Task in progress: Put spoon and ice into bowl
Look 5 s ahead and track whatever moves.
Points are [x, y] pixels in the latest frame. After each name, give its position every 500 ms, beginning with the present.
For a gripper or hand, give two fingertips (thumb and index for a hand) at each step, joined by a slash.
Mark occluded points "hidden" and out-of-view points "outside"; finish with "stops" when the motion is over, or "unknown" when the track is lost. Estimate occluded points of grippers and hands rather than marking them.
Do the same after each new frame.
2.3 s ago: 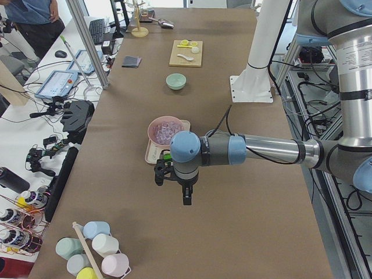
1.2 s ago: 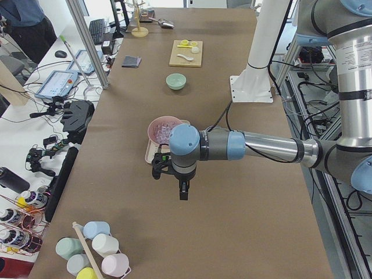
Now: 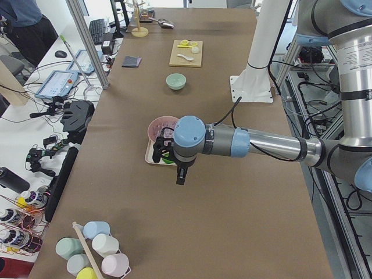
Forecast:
left gripper: [180, 185]/[181, 181] [174, 171]/[175, 168] [169, 156]/[170, 153] [166, 141]/[167, 138] [164, 130]/[165, 127] [162, 127]/[163, 124] [160, 124]/[161, 121] stops
right gripper: outside outside outside outside [183, 28]/[183, 26] [183, 41]/[184, 39] [183, 55]/[184, 53] [184, 56]/[185, 54] [184, 57]/[185, 55] [184, 58]/[185, 57] [178, 64]/[180, 62]
hand on the left: outside outside outside outside outside outside outside outside outside [34, 30]/[30, 32] [47, 33]/[45, 38]

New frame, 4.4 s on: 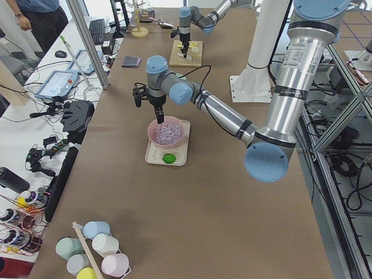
white spoon: [185, 57] hidden hidden hidden hidden hidden hidden [174, 78] hidden hidden hidden
clear ice cube: [167, 131] [167, 131] [167, 131] [167, 131] [167, 131] [167, 131] [167, 131] [167, 131] [167, 126] [166, 115] [164, 105]
reacher tool with green handle: [78, 67] [78, 67] [78, 67] [79, 67] [78, 66] [73, 64] [69, 61] [68, 58] stops
left gripper: [160, 124]/[161, 121] [160, 123]/[161, 120] [160, 123]/[161, 120] [160, 122]/[161, 119] [161, 124]/[162, 121] [164, 127]/[165, 124] [167, 130]/[167, 127] [167, 132]/[168, 129] [167, 127]/[167, 124] [165, 116]/[166, 114] [164, 106]/[165, 104]
right gripper: [185, 58]/[185, 56] [179, 63]/[180, 61] [173, 68]/[176, 67] [169, 70]/[175, 69] [169, 65]/[177, 65] [170, 57]/[178, 55] [171, 51]/[178, 48] [171, 47]/[178, 44] [171, 43]/[177, 40] [170, 39]/[177, 36] [170, 35]/[176, 33]
hand on the left: [31, 29]/[28, 31] [45, 32]/[43, 37] [58, 36]/[58, 43] [65, 37]/[66, 46] [64, 36]/[64, 45] [57, 34]/[56, 42] [51, 31]/[50, 39] [49, 26]/[48, 34] [47, 23]/[46, 31] stops

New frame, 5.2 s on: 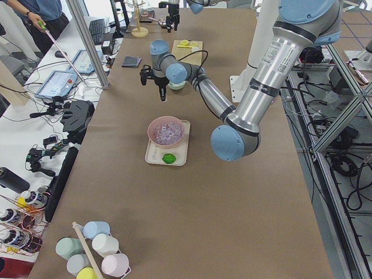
clear ice cube: [164, 100] [168, 82] [170, 82] [172, 85] stops
left gripper: [163, 101]/[164, 99] [167, 82]/[168, 80] [170, 83]/[170, 81] [172, 86]/[172, 84] [163, 116]/[164, 113] [153, 148]/[156, 143] [158, 171]/[161, 166] [167, 192]/[170, 187] stops

